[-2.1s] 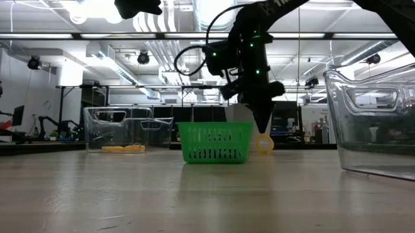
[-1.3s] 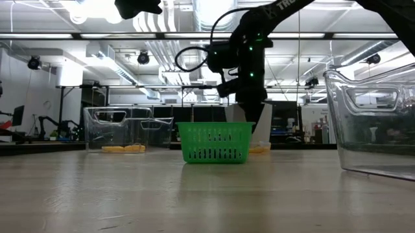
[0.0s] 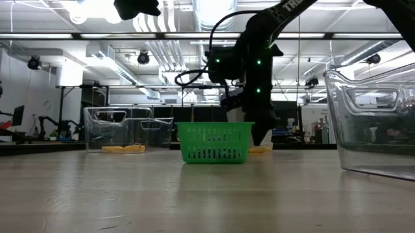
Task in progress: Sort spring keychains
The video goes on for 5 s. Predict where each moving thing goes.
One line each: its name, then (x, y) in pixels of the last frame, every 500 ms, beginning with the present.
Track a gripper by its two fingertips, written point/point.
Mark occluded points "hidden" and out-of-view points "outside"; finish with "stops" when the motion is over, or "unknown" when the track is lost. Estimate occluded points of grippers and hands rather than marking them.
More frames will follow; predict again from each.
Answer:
yellow spring keychain: (258, 150) (258, 150) (258, 149) (258, 145) (253, 114) (246, 76) hidden hidden hidden hidden hidden
robot's left gripper: (157, 13)/(156, 5) (157, 14)/(156, 6) (159, 19)/(158, 12) (159, 20)/(159, 12) (159, 19)/(158, 12) (162, 15)/(161, 7) outside outside outside outside outside
robot's right gripper: (258, 144)/(257, 136) (263, 147)/(264, 140) (261, 147)/(261, 142) (264, 145)/(264, 145) (259, 114)/(259, 114) (240, 34)/(240, 34) outside outside outside outside outside

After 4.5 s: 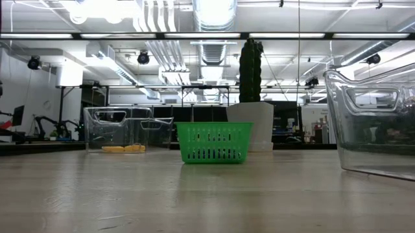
yellow spring keychain: hidden hidden hidden (149, 58) (135, 95) (136, 116) (138, 137) (138, 146) stops
robot's left gripper: outside outside outside (144, 51)/(145, 51) (127, 104)/(128, 103) (135, 120)/(144, 117) (151, 62)/(156, 58) outside outside outside outside
robot's right gripper: outside outside outside outside outside outside outside outside outside outside (333, 18)/(333, 18)

